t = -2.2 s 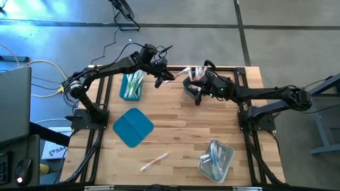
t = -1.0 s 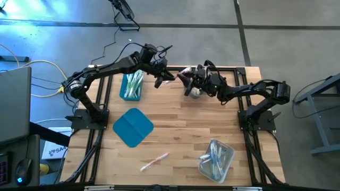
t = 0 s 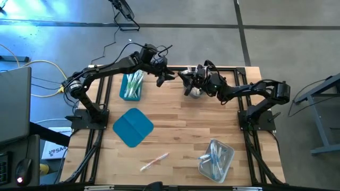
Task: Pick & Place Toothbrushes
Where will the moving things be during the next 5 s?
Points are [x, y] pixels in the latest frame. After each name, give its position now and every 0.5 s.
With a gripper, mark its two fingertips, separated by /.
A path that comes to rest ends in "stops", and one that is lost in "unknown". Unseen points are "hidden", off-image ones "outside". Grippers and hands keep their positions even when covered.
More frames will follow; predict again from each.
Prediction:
wrapped orange toothbrush: [178, 75] [179, 75] [192, 73] [200, 76] [200, 78] [198, 79] stops
robot's left gripper: [174, 74]/[174, 78] [174, 74]/[174, 78] [169, 70]/[169, 74] [153, 73]/[154, 78] [142, 77]/[142, 82] [140, 79]/[141, 85] [140, 80]/[141, 85] [140, 80]/[141, 85] [140, 80]/[141, 85] [140, 80]/[141, 85] [140, 78]/[141, 82]
robot's right gripper: [178, 73]/[178, 73] [179, 73]/[179, 73] [190, 70]/[190, 70] [196, 71]/[196, 71] [195, 75]/[196, 75] [193, 79]/[193, 79] [193, 76]/[196, 74] [203, 70]/[207, 68] [197, 82]/[198, 80] [192, 83]/[194, 81] [188, 90]/[189, 88]

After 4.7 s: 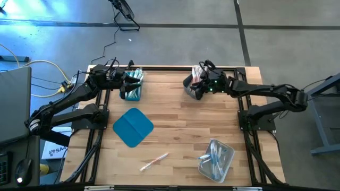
robot's left gripper: [140, 80]/[141, 85] [140, 79]/[141, 83] [146, 93]/[146, 98] [148, 110]/[148, 116] [153, 131]/[152, 137] [157, 147]/[155, 154] [155, 153]/[157, 159] [151, 157]/[152, 163] [148, 159]/[150, 165] stops
robot's right gripper: [190, 87]/[192, 85] [186, 90]/[187, 88] [184, 97]/[185, 94] [183, 109]/[183, 106] [184, 118]/[184, 114] [184, 119]/[184, 115] stops

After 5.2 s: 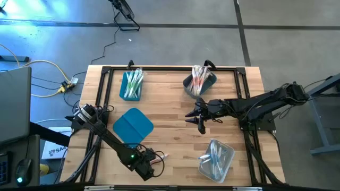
wrapped red toothbrush: [155, 162] [153, 158] [152, 154] [154, 138] [164, 116] [175, 91] [177, 83] stops
robot's left gripper: [148, 159]/[150, 164] [148, 159]/[149, 161] [149, 157]/[149, 157] [145, 143]/[145, 143] [156, 118]/[156, 118] [170, 94]/[170, 94] [171, 87]/[171, 87] [175, 89]/[175, 89] stops
robot's right gripper: [185, 120]/[186, 117] [185, 120]/[186, 117] [188, 122]/[188, 119] [195, 120]/[195, 116] [196, 118]/[195, 114] [196, 111]/[196, 107] [198, 105]/[199, 102] [196, 98]/[198, 95] [184, 92]/[187, 87] [179, 86]/[182, 81] [180, 83]/[181, 82]

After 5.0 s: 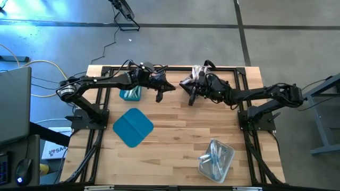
wrapped red toothbrush: [178, 85] [179, 85] [179, 85] [180, 84] [182, 83] [185, 82] [194, 76] [198, 79] stops
robot's left gripper: [175, 88]/[175, 89] [175, 88]/[175, 88] [175, 87]/[175, 88] [175, 85]/[175, 86] [175, 84]/[175, 88] [175, 81]/[175, 86] [161, 81]/[162, 86] [155, 83]/[156, 88] stops
robot's right gripper: [180, 83]/[181, 82] [180, 83]/[181, 82] [180, 83]/[181, 82] [180, 83]/[181, 82] [182, 81]/[182, 81] [184, 80]/[185, 79] [191, 73]/[191, 72] [198, 74]/[199, 74] [192, 79]/[192, 79] [193, 76]/[196, 75] [197, 73]/[199, 71]

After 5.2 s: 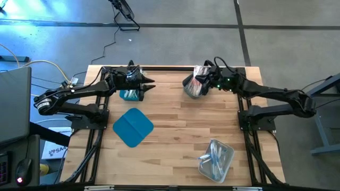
robot's left gripper: [155, 82]/[156, 86] [154, 79]/[155, 83] [154, 80]/[155, 82] [154, 83]/[154, 84] [154, 84]/[154, 85] [149, 88]/[149, 88] [144, 89]/[145, 90] [137, 90]/[138, 90] [132, 90]/[132, 91] [130, 90]/[130, 91] [128, 90]/[128, 90]
robot's right gripper: [196, 77]/[196, 76] [191, 87]/[191, 87] [190, 92]/[190, 92] [190, 92]/[190, 92] [190, 92]/[190, 92] [196, 94]/[196, 94] [202, 94]/[202, 94] [212, 92]/[212, 92] [221, 89]/[221, 89] [229, 88]/[229, 88] [234, 88]/[234, 88]

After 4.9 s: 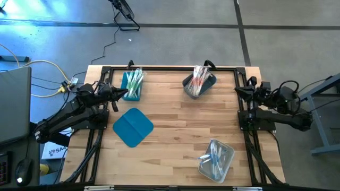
robot's left gripper: [128, 90]/[128, 90] [128, 90]/[128, 90] [128, 90]/[128, 91] [128, 90]/[128, 91] [125, 89]/[126, 89] [125, 87]/[125, 88] [132, 91]/[132, 91] [132, 91]/[132, 91] [134, 97]/[134, 98] [136, 106]/[136, 107] [136, 106]/[136, 107]
robot's right gripper: [234, 88]/[234, 88] [227, 91]/[227, 91] [218, 96]/[218, 96] [215, 98]/[215, 98] [214, 98]/[214, 98] [214, 98]/[214, 98] [214, 98]/[214, 98] [214, 99]/[214, 99] stops

